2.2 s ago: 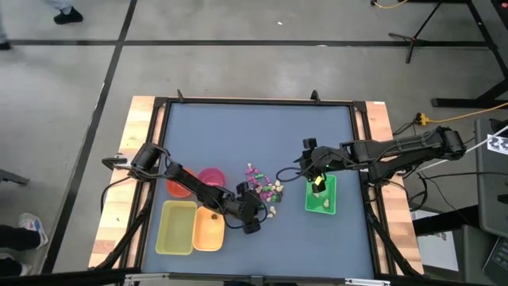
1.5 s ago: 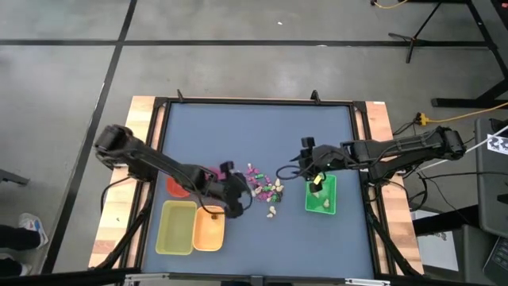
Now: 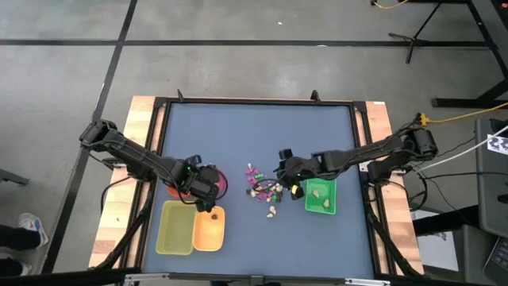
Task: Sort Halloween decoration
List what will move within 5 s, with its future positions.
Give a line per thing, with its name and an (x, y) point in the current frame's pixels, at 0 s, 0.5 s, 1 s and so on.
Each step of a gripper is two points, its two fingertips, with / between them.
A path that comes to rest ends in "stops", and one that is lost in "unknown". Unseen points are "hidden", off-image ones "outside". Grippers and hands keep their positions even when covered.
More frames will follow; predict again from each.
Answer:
small white skull: (277, 183) hidden hidden hidden hidden hidden (283, 178) (297, 180) (315, 182) (318, 182) (318, 184)
robot's left gripper: (209, 180)/(211, 187) (209, 179)/(211, 187) (210, 178)/(212, 186) (211, 177)/(213, 184) (211, 176)/(213, 183) (211, 176)/(213, 183) (213, 176)/(215, 184) (213, 177)/(216, 184) (216, 177)/(218, 185) (224, 180)/(227, 187) (233, 179)/(236, 187)
robot's right gripper: (277, 181)/(274, 172) (278, 184)/(275, 176) (279, 188)/(275, 180) (279, 188)/(275, 180) (277, 186)/(275, 181) (276, 186)/(274, 181) (281, 182)/(279, 177) (314, 186)/(312, 181) (320, 186)/(319, 181) (320, 186)/(319, 181) (318, 182)/(317, 171)

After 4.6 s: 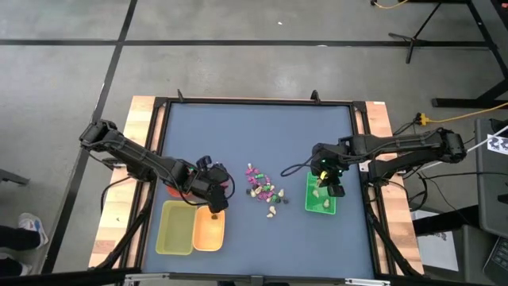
small white skull: (316, 194) (318, 200) (319, 204) stops
robot's left gripper: (226, 179)/(229, 187) (237, 179)/(240, 187) (252, 182)/(254, 190) (250, 188)/(252, 195) (249, 190)/(251, 197) (249, 191)/(250, 196) (249, 191)/(250, 195) (249, 191)/(250, 195) (249, 194)/(250, 198) (239, 213)/(240, 217) (213, 233)/(213, 238)
robot's right gripper: (320, 186)/(319, 181) (318, 182)/(317, 171) (311, 181)/(310, 170) (309, 181)/(308, 169) (309, 181)/(308, 169) (309, 181)/(308, 169) (309, 181)/(308, 169) (309, 181)/(308, 169) (309, 181)/(308, 169) (307, 180)/(306, 169) (302, 179)/(301, 168)

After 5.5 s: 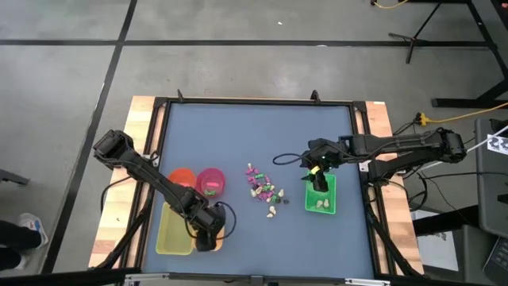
robot's left gripper: (209, 232)/(210, 237) (210, 229)/(210, 233) (212, 224)/(214, 232) (213, 221)/(216, 231) stops
robot's right gripper: (302, 179)/(301, 168) (302, 179)/(301, 168) (300, 179)/(299, 167) (286, 186)/(282, 175) (285, 193)/(281, 183) (283, 197)/(278, 187) (282, 197)/(277, 187) stops

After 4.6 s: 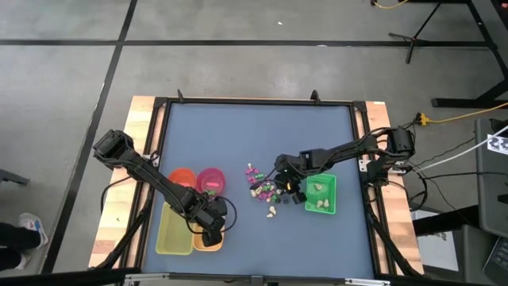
small white skull: (279, 191) (284, 189) (289, 187) hidden hidden (313, 206) stops
robot's left gripper: (214, 220)/(217, 230) (214, 220)/(217, 230) (216, 221)/(218, 231) (218, 223)/(221, 233) (218, 223)/(221, 233) (218, 223)/(221, 233) (221, 227)/(224, 235) (244, 209)/(248, 215) (258, 179)/(261, 187) (264, 169)/(266, 179) (264, 169)/(266, 178)
robot's right gripper: (280, 193)/(279, 190) (281, 193)/(279, 190) (287, 189)/(286, 186) (312, 196)/(311, 192) (321, 196)/(319, 192) (323, 197)/(319, 188) (327, 195)/(323, 185) (329, 184)/(325, 174) (329, 179)/(327, 169) (316, 181)/(314, 171) (313, 181)/(311, 171)

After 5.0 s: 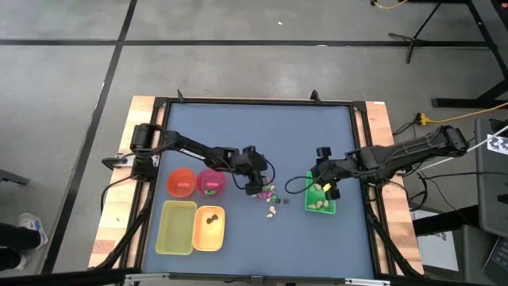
robot's left gripper: (264, 169)/(266, 178) (263, 172)/(264, 179) (263, 175)/(264, 180) (263, 176)/(264, 179) (263, 177)/(263, 178) (265, 174)/(266, 175) (246, 169)/(246, 170) (213, 182)/(213, 184) (212, 176)/(214, 180) (212, 172)/(216, 182) (214, 173)/(218, 182)
robot's right gripper: (313, 181)/(311, 171) (313, 181)/(311, 171) (313, 181)/(311, 171) (313, 181)/(311, 171) (313, 181)/(311, 171) (313, 181)/(311, 171) (311, 181)/(309, 171) (298, 181)/(297, 170) (288, 182)/(286, 171) (282, 185)/(280, 174) (276, 191)/(273, 180)

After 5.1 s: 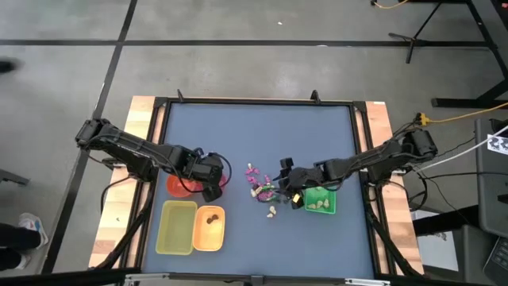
pink wrapped candy: (268, 180) (268, 180) (268, 180) (268, 181) (268, 181) (265, 180) (255, 177) (249, 169) (247, 165) (248, 162) (248, 160)
robot's left gripper: (214, 173)/(219, 183) (215, 173)/(219, 183) (215, 173)/(219, 183) (215, 173)/(219, 183) (215, 173)/(219, 183) (216, 173)/(221, 183) (225, 175)/(229, 184) (240, 174)/(245, 181) (239, 172)/(246, 175) (239, 164)/(247, 166) (239, 160)/(247, 161)
robot's right gripper: (276, 190)/(273, 180) (274, 192)/(272, 183) (273, 193)/(270, 184) (272, 189)/(271, 185) (272, 188)/(271, 185) (272, 187)/(271, 184) (261, 184)/(260, 181) (243, 178)/(243, 175) (238, 170)/(238, 166) (239, 162)/(239, 159) (238, 160)/(239, 157)

